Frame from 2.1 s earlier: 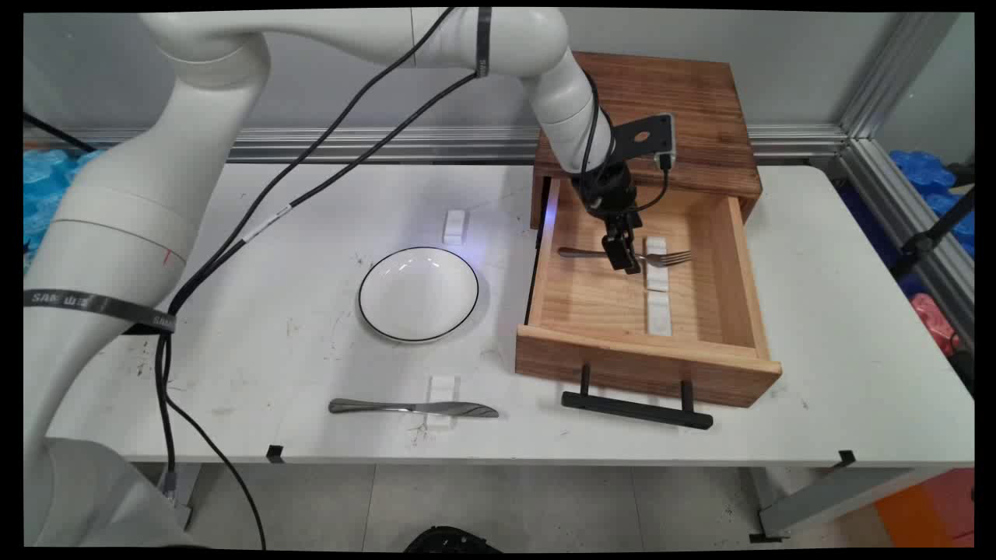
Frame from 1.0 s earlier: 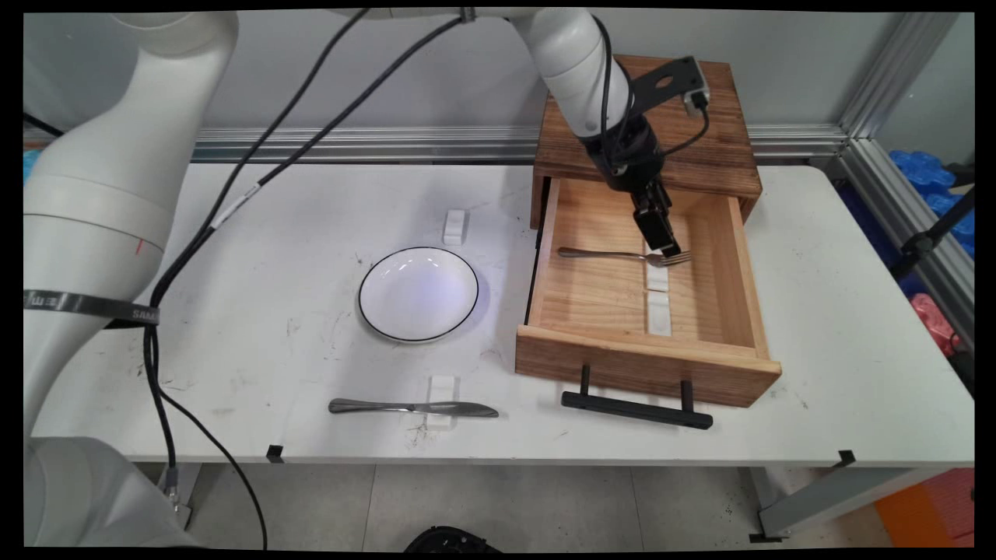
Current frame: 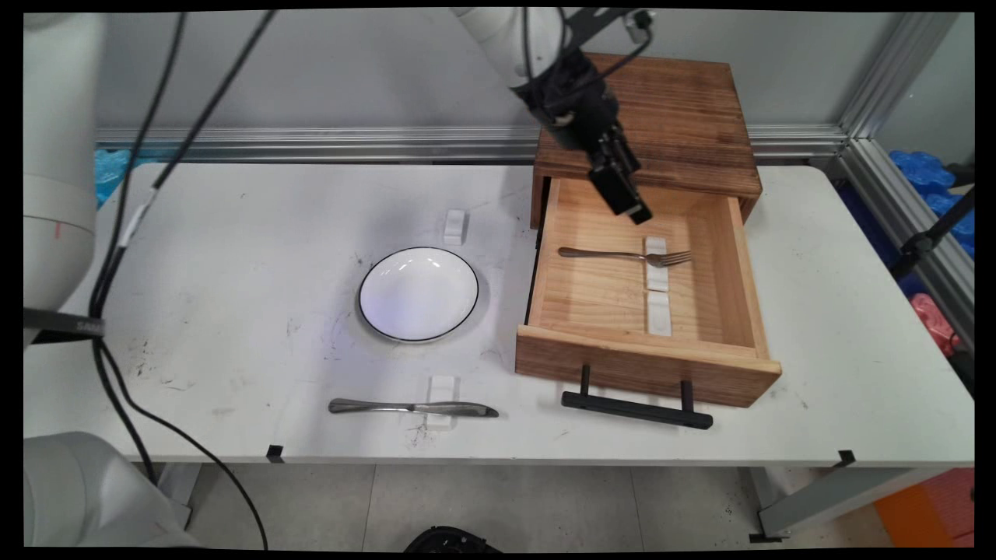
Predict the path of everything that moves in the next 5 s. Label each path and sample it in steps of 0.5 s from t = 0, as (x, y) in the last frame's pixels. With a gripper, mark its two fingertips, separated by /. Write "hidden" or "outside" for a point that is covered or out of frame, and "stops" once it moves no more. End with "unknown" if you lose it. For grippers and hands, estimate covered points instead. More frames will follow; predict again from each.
robot gripper: (643, 221)/(637, 170) (571, 252)/(572, 195) (500, 283)/(507, 221) (454, 316)/(464, 252) (424, 351)/(436, 286) (394, 385)/(408, 320) (390, 401)/(404, 335) (390, 415)/(404, 348) (394, 423)/(408, 355) stops

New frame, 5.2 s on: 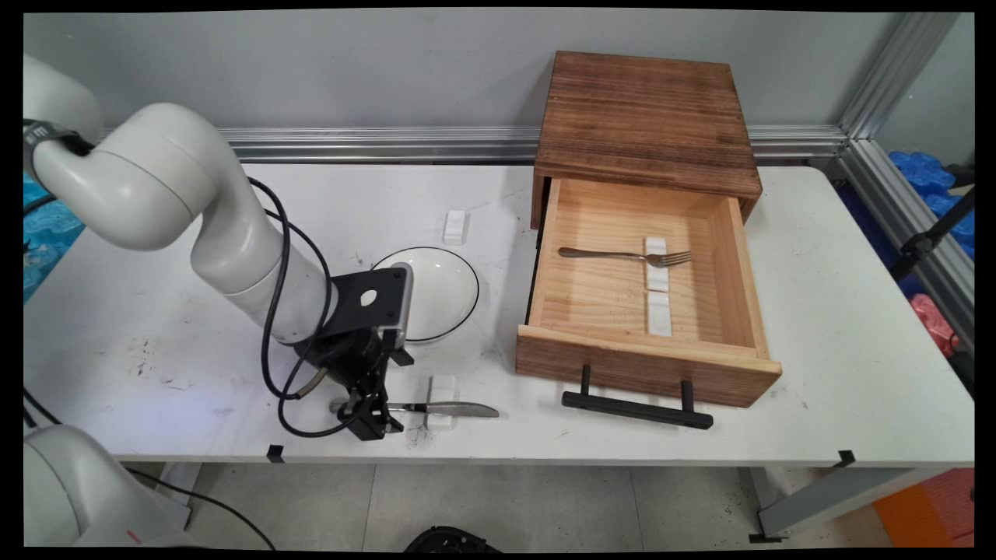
silver table knife: (414, 408) (414, 408) (414, 408) (414, 408) (414, 408) (414, 408) (414, 412) (418, 407) (421, 397) (429, 372) (446, 341)
robot gripper: (397, 429)/(408, 361) (402, 427)/(413, 360) (404, 429)/(413, 363) (402, 433)/(411, 367) (403, 434)/(412, 371) (409, 423)/(415, 392) (412, 418)/(414, 408) (416, 413)/(418, 402) (419, 404)/(421, 392) (424, 380)/(427, 368) (439, 349)/(442, 336)

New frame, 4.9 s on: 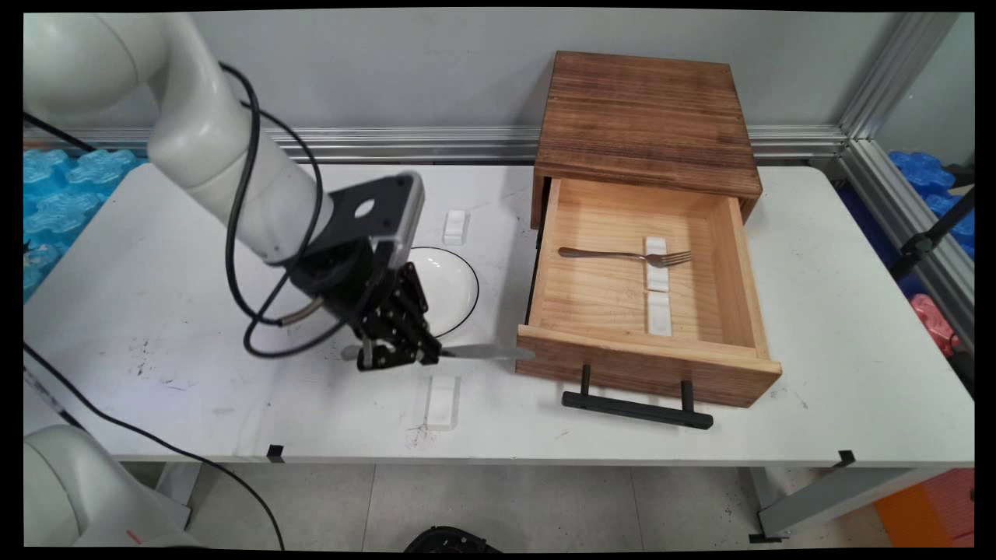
silver table knife: (439, 352) (467, 311) (519, 268) (570, 254) (615, 258) (642, 271) (654, 279) (655, 285) (650, 292) (644, 301) (641, 309)
robot gripper: (433, 359)/(436, 347) (459, 319)/(461, 306) (508, 276)/(510, 264) (559, 262)/(560, 249) (605, 268)/(605, 254) (633, 279)/(633, 267) (645, 287)/(645, 275) (647, 293)/(647, 280) (642, 300)/(642, 287) (636, 309)/(636, 296) (633, 315)/(633, 304)

